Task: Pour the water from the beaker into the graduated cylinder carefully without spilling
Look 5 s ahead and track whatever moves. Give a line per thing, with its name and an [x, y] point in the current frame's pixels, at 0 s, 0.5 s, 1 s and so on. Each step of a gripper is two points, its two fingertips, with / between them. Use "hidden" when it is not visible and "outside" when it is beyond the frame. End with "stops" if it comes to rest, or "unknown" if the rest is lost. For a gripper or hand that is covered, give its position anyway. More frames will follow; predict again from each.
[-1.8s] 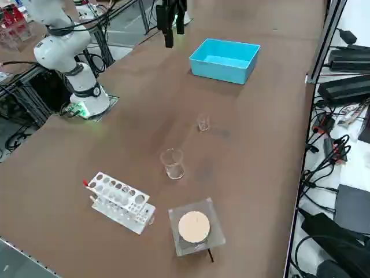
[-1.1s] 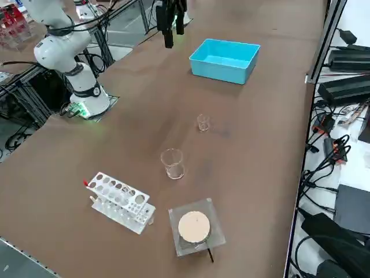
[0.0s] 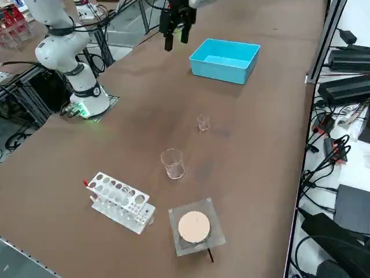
small clear glass beaker: [203, 122] [203, 122] [203, 122] [203, 122] [203, 122] [203, 122] [203, 122] [203, 122] [203, 122] [201, 119] [198, 116]
gripper: [168, 50]/[184, 43] [179, 54]/[195, 57] [187, 75]/[202, 83] [193, 92]/[210, 100] [191, 108]/[209, 116] [192, 114]/[210, 120] [196, 117]/[214, 122] [196, 121]/[214, 126] [197, 126]/[209, 129] [196, 122]/[207, 127] [194, 113]/[206, 119]

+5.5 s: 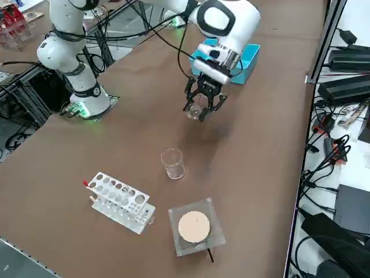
small clear glass beaker: [195, 112] [189, 120] [184, 127] [179, 135] [176, 140] [174, 144] [172, 147] [171, 148] [171, 148] [176, 138] [181, 127]
gripper: [186, 113]/[199, 121] [178, 127]/[192, 135] [175, 133]/[189, 140] [172, 132]/[186, 138] [170, 134]/[184, 139] [165, 139]/[180, 143] [168, 138]/[182, 141] [164, 142]/[179, 144] [163, 141]/[178, 143] [164, 140]/[179, 141] [168, 130]/[184, 133]

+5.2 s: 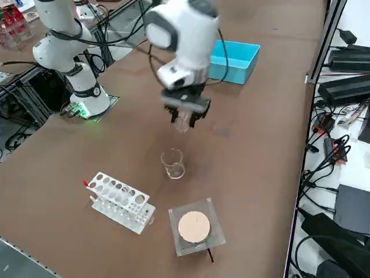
small clear glass beaker: [183, 122] [192, 115] [201, 107] [202, 112] [203, 116] [203, 120] stops
gripper: [175, 122]/[191, 126] [191, 105]/[205, 111] [194, 111]/[207, 116] [194, 121]/[206, 125] [195, 123]/[207, 126] [196, 122]/[210, 126] [197, 116]/[215, 121] [200, 98]/[219, 104] [198, 81]/[218, 89] [194, 75]/[216, 80] [186, 65]/[208, 62]

